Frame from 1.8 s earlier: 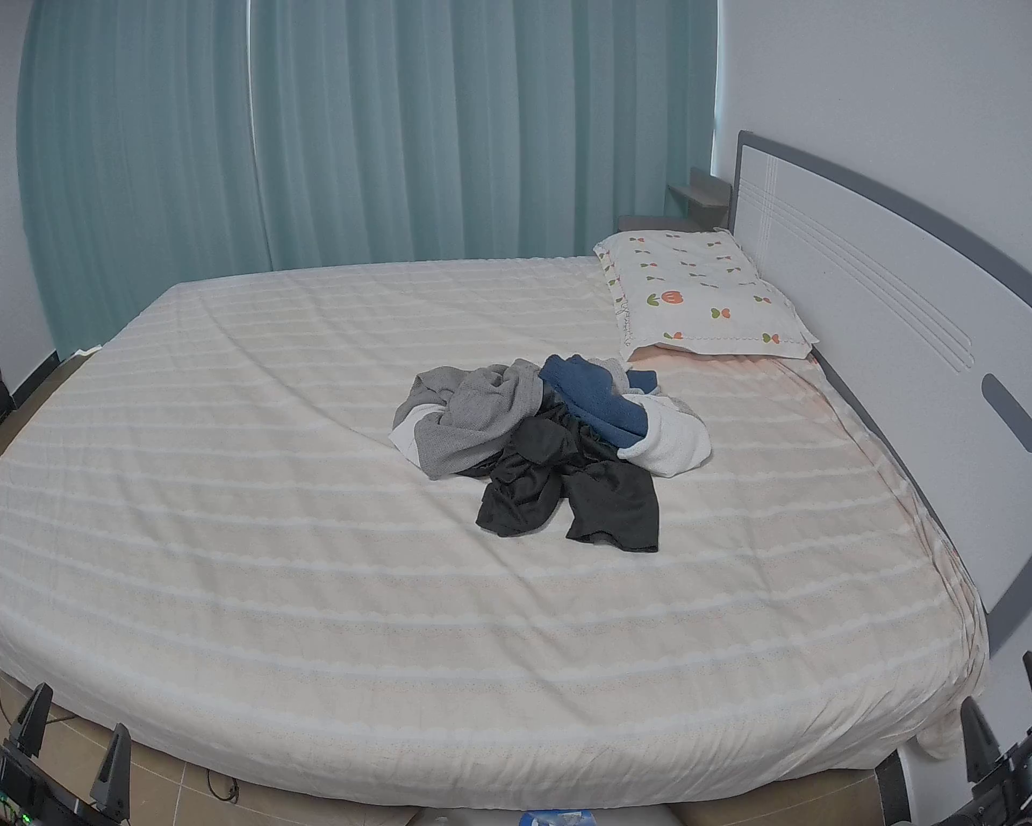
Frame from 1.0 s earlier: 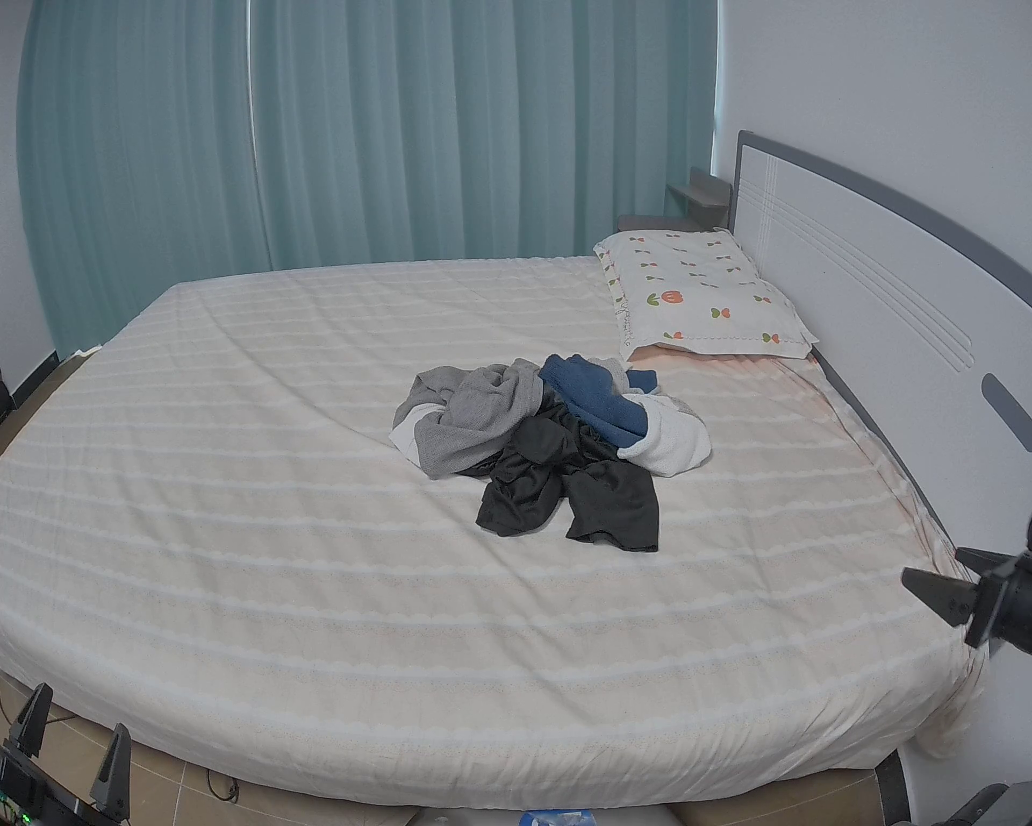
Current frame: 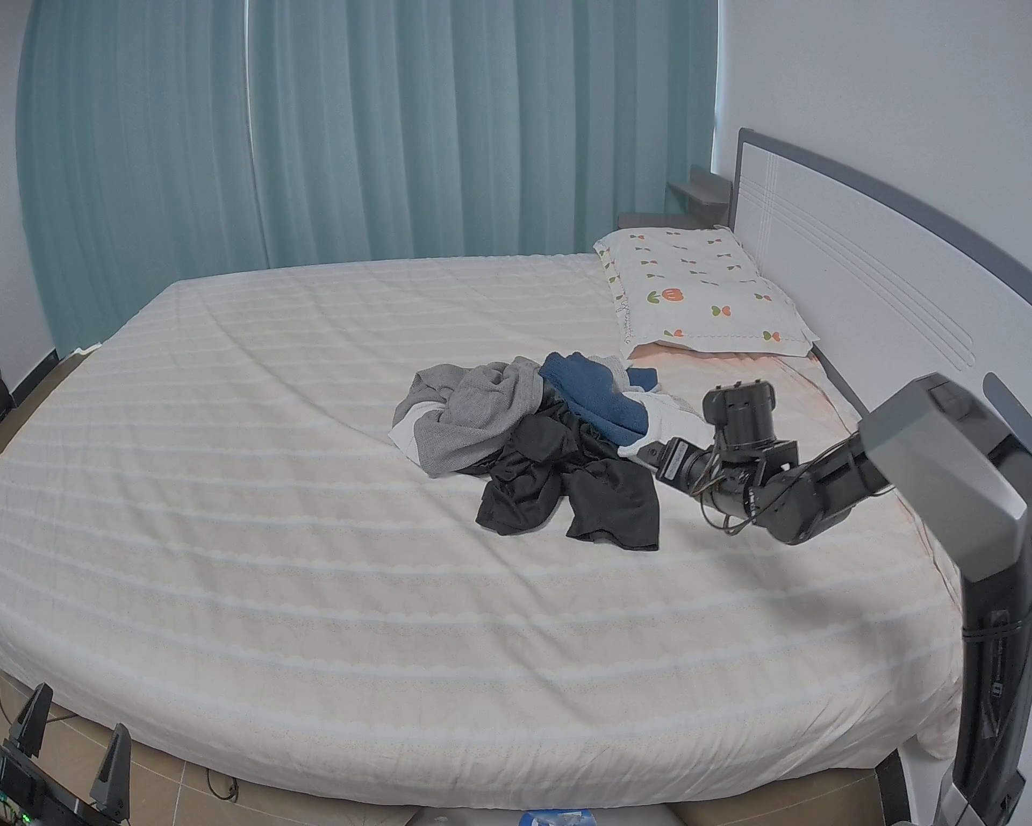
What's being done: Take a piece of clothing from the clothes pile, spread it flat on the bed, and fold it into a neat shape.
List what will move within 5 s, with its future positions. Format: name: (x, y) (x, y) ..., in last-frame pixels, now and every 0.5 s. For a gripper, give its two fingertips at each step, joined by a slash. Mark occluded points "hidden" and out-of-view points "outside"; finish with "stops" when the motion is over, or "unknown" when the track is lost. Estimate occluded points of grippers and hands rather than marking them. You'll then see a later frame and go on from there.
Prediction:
black T-shirt: (568, 476) (568, 476) (568, 476) (568, 476) (570, 476) (591, 494) (617, 517) (679, 526) (700, 505) stops
robot's left gripper: (50, 688)/(123, 727) (50, 688)/(123, 727) (50, 688)/(123, 727) (50, 688)/(123, 727) (50, 688)/(123, 727) (50, 688)/(123, 727) (51, 687)/(124, 728) (18, 634)/(80, 676) (115, 553)/(187, 587) (317, 564)/(404, 584) (465, 585)/(549, 595)
robot's right gripper: (646, 448)/(705, 479) (626, 488)/(680, 518) (607, 487)/(660, 516) (601, 502)/(637, 519) (640, 513)/(644, 515) (668, 530)/(672, 532) (720, 475)/(725, 478) (787, 378)/(789, 382) (808, 304)/(809, 309) (799, 297)/(801, 303) (785, 305)/(788, 310)

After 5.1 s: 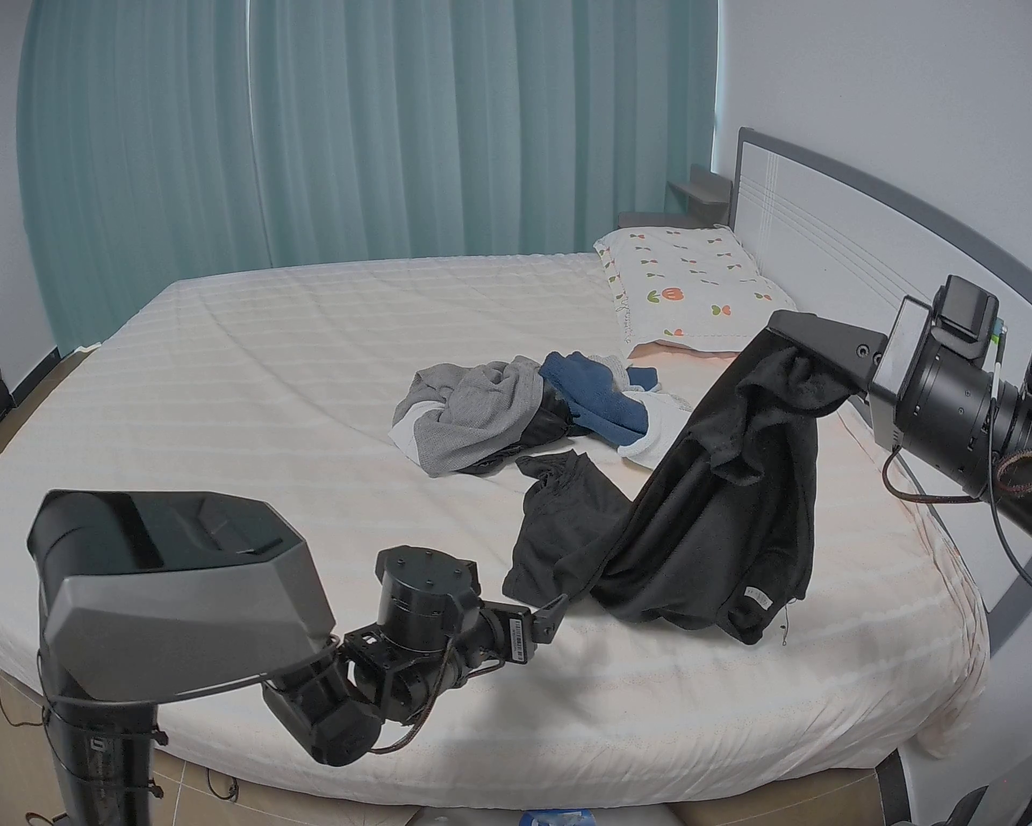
black T-shirt: (693, 507) (704, 482) (714, 470) (689, 506) (670, 444) (608, 524) (582, 565) (574, 558) (569, 552) (588, 553) (608, 555)
robot's left gripper: (476, 589)/(559, 599) (503, 590)/(581, 598) (521, 577)/(567, 575) (490, 541)/(494, 540) (435, 400)/(440, 397) (410, 428)/(415, 425) (427, 513)/(431, 510) (429, 546)/(433, 543) (428, 541)/(432, 538) (422, 530)/(426, 526) (420, 526)/(425, 522)
robot's right gripper: (783, 305)/(786, 310) (788, 253)/(790, 259) (804, 234)/(806, 240) (777, 289)/(780, 294) (753, 165)/(756, 170) (718, 358)/(721, 361) (675, 449)/(678, 452) (670, 471)/(673, 474) (672, 475)/(675, 478) (692, 460)/(695, 463) (708, 434)/(711, 438)

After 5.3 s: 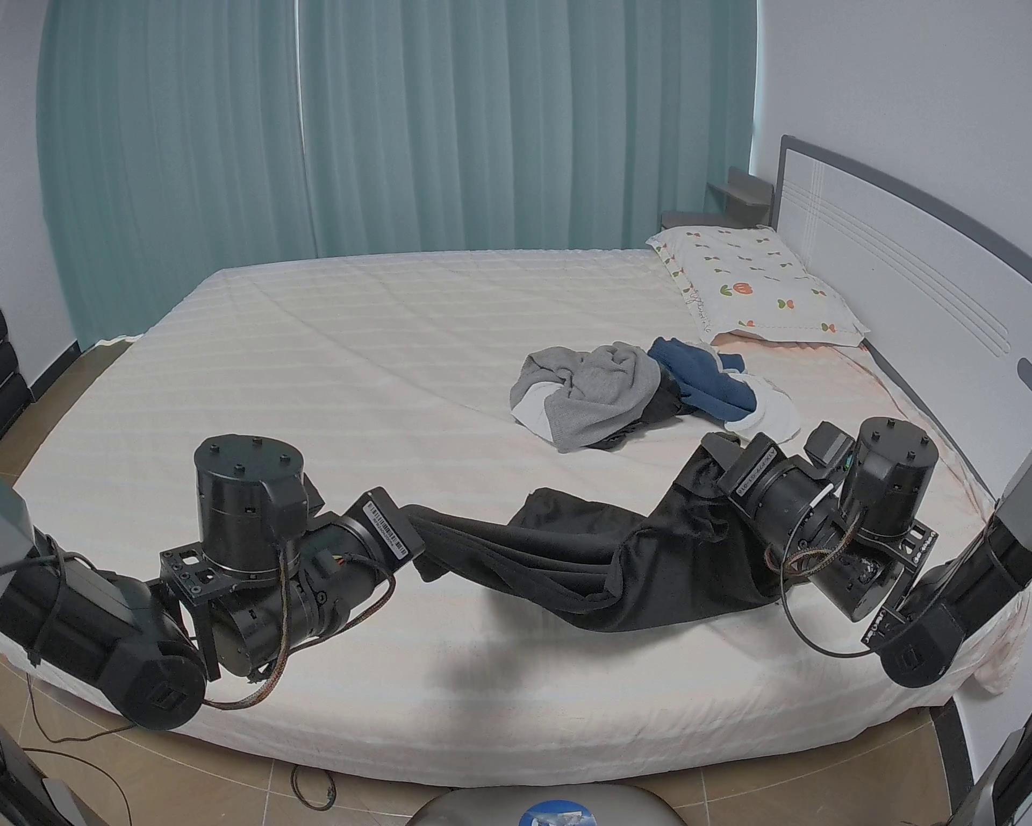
black T-shirt: (621, 557) (634, 548) (638, 545) (639, 547) (640, 552) (635, 552) (623, 467) (609, 404) (596, 500) (588, 566) (586, 588)
robot's left gripper: (418, 523)/(422, 519) (416, 520)/(421, 516) (414, 518)/(418, 514) (409, 516)/(413, 512) (404, 515)/(408, 511) (371, 529)/(376, 526) (311, 423)/(316, 418) (302, 295)/(307, 289) (380, 340)/(384, 335) (420, 406)/(424, 402) (407, 493)/(452, 445)
robot's right gripper: (712, 431)/(715, 434) (716, 415)/(719, 419) (721, 400)/(723, 403) (717, 397)/(719, 401) (722, 409)/(725, 413) (798, 401)/(800, 404) (932, 181)/(933, 187) (874, 81)/(877, 87) (773, 207)/(777, 211) (716, 328)/(719, 331) (677, 391)/(725, 423)

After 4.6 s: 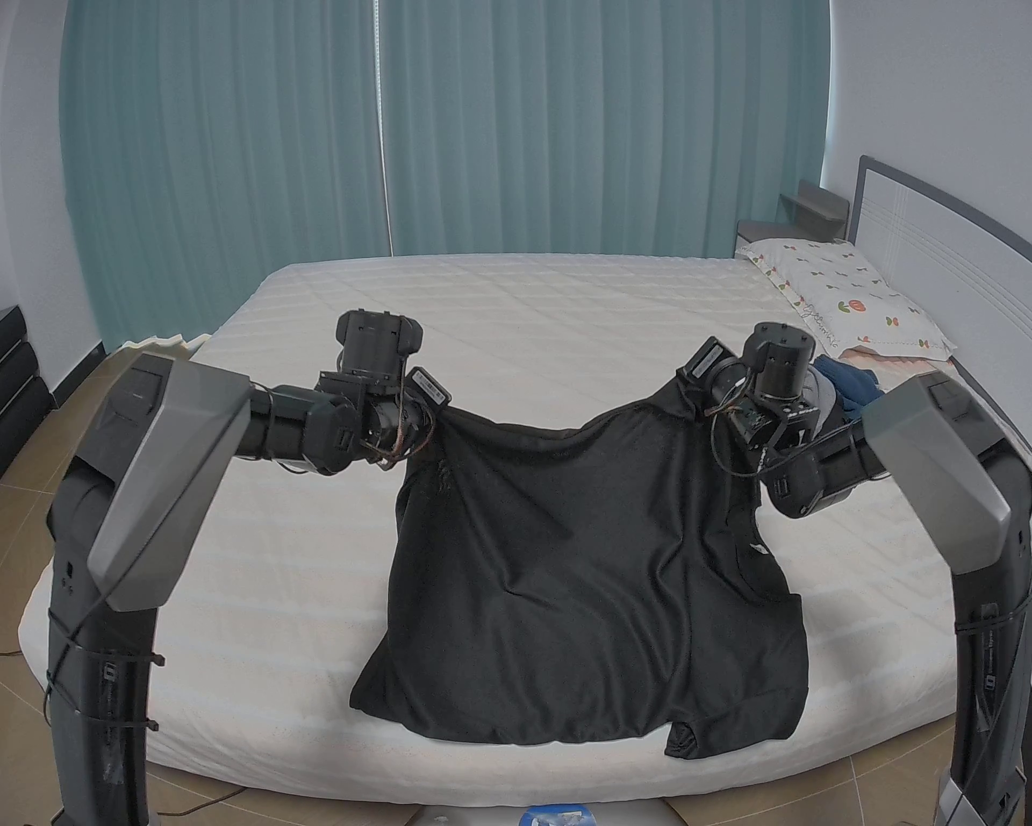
black T-shirt: (587, 578) (586, 590) (585, 600) (584, 600) (584, 600) (582, 586) (577, 576) (561, 572) (542, 578) stops
robot's left gripper: (424, 418)/(427, 415) (399, 500)/(445, 450) (355, 521)/(400, 475) (325, 516)/(367, 467) (321, 547)/(366, 494) (333, 609)/(382, 553) (356, 619)/(399, 556) (353, 623)/(397, 560) (309, 633)/(358, 577) (294, 668)/(341, 615) (301, 672)/(349, 621)
robot's right gripper: (711, 345)/(714, 347) (683, 401)/(733, 433) (730, 405)/(776, 440) (746, 401)/(789, 439) (745, 447)/(787, 488) (759, 512)/(797, 558) (763, 525)/(797, 574) (762, 532)/(796, 580) (749, 550)/(786, 596) stops

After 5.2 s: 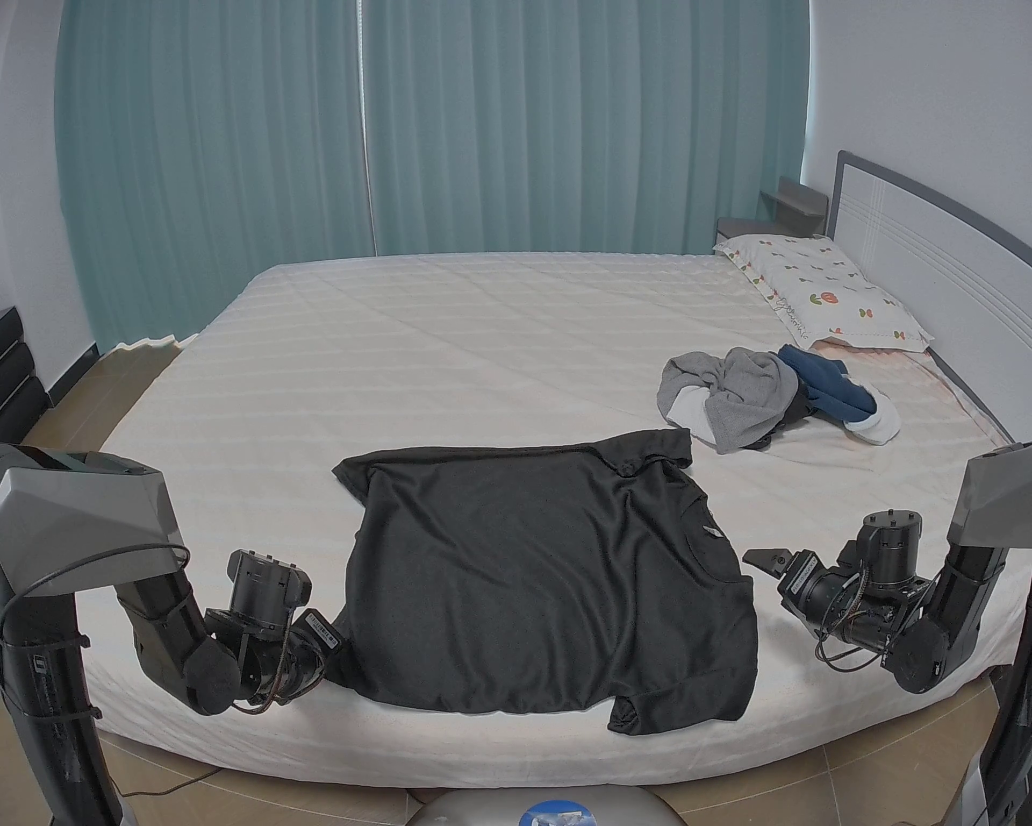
black T-shirt: (542, 581) (539, 581) (532, 581) (532, 581) (529, 574) (525, 568) (519, 560) stops
robot's left gripper: (312, 666)/(342, 635) (291, 666)/(295, 663) (261, 681)/(264, 679) (262, 685)/(265, 683) (263, 682)/(267, 680) (256, 671)/(260, 669) (251, 657)/(254, 654) stops
robot's right gripper: (749, 549)/(785, 595) (751, 548)/(787, 593) (752, 557)/(790, 599) (743, 600)/(790, 629) (722, 609)/(765, 634) (742, 575)/(745, 577) (726, 532)/(728, 533) (702, 519)/(718, 530) (716, 523)/(759, 555) (670, 603)/(722, 626) (701, 623)/(705, 624)

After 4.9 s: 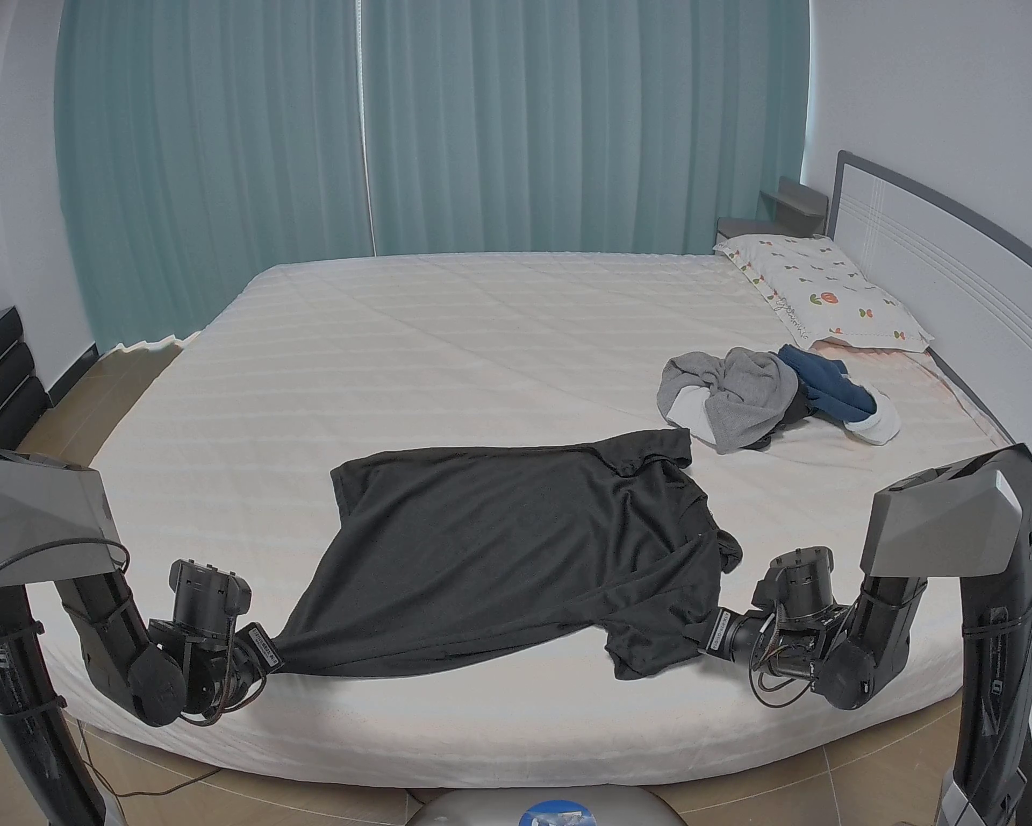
black T-shirt: (518, 555) (526, 573) (524, 597) (534, 598) (535, 600) (536, 614) (537, 636) stops
robot's left gripper: (252, 660)/(256, 657) (248, 670)/(252, 668) (247, 718)/(251, 717) (227, 723)/(280, 713) (228, 690)/(295, 667) (243, 656)/(303, 621) (244, 582)/(297, 538) (280, 521)/(326, 478) (291, 530)/(332, 486) (306, 531)/(337, 496) (313, 486)/(315, 483)
robot's right gripper: (689, 621)/(703, 627) (742, 643)/(745, 644) (769, 677)/(772, 677) (744, 669)/(789, 673) (723, 604)/(773, 634) (712, 589)/(753, 630) (708, 584)/(743, 630) (704, 594)/(736, 640) stops

